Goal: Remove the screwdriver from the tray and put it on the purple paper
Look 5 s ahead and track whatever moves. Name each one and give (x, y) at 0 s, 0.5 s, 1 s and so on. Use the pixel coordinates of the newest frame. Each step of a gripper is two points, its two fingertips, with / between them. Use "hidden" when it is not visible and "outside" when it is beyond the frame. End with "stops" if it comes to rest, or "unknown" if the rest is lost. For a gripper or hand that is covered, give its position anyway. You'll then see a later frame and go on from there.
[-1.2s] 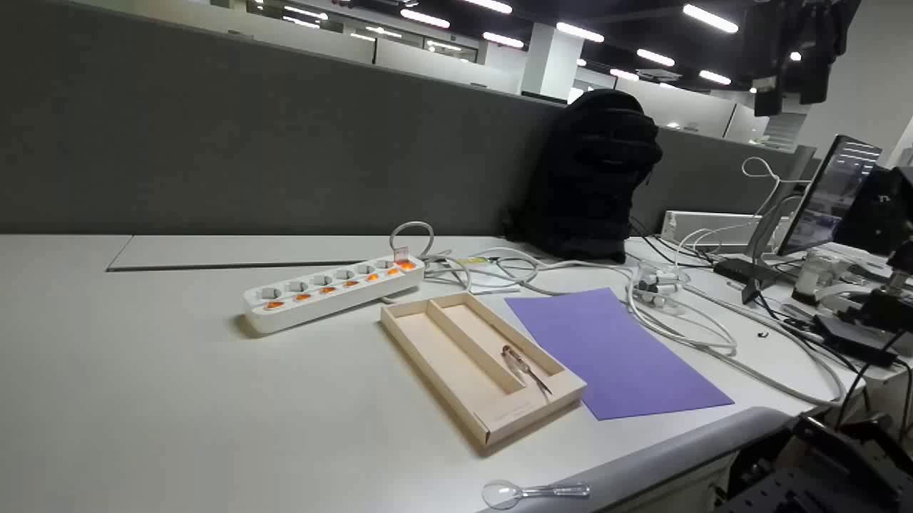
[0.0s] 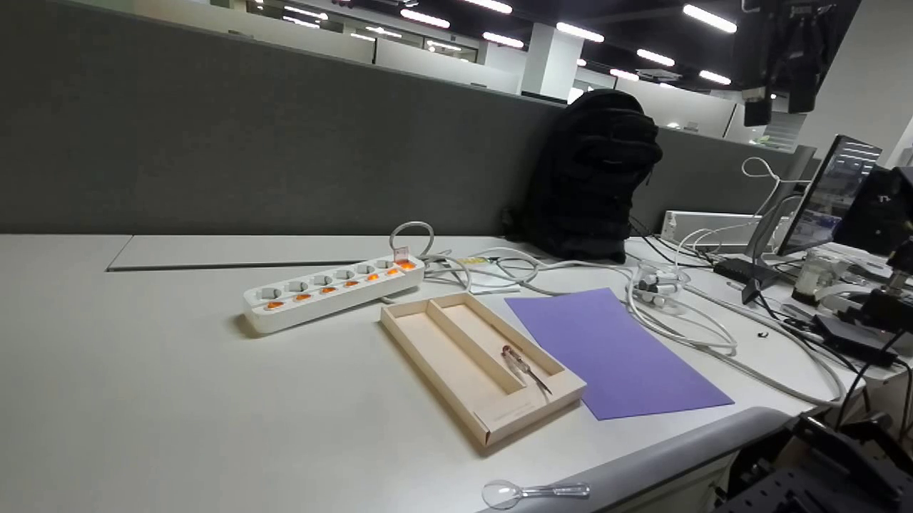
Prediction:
screwdriver with clear handle: (524, 368) (524, 368) (524, 368) (524, 368) (524, 368) (524, 368) (524, 368) (522, 369) (520, 371) (521, 364) (539, 327)
gripper: (794, 111)/(756, 123) (694, 163)/(647, 174) (645, 239)/(591, 247) (628, 267)/(574, 276) (597, 284)/(539, 291) (572, 332)/(513, 337) (562, 364)/(504, 371) (553, 381)/(508, 388) (539, 382)/(524, 384) (532, 381)/(529, 382) (537, 340)/(533, 341)

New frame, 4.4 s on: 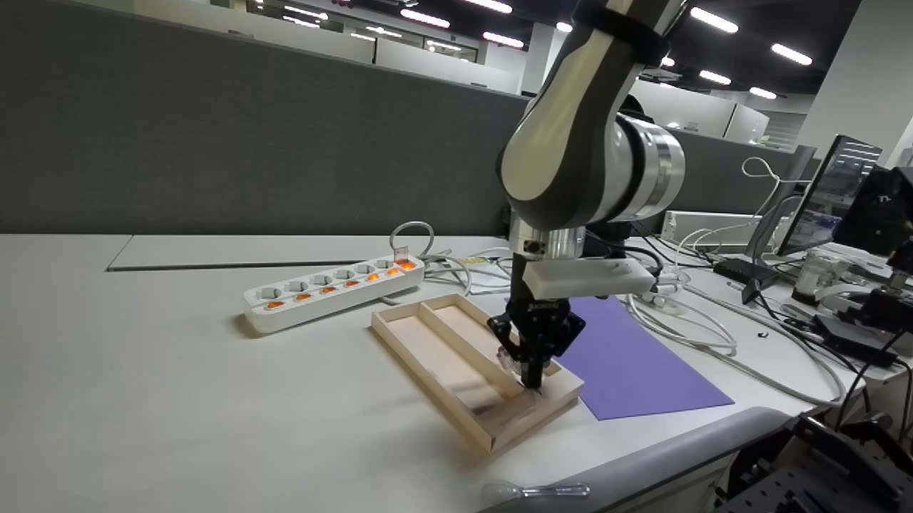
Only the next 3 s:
screwdriver with clear handle: (518, 372) (535, 335) (556, 304) (590, 319) (603, 344) (602, 358) (601, 368)
gripper: (533, 382)/(529, 382) (534, 355)/(530, 355) (561, 311)/(558, 311) (594, 327)/(590, 326) (608, 355)/(604, 355) (605, 370)/(601, 369) (611, 373)/(591, 369)

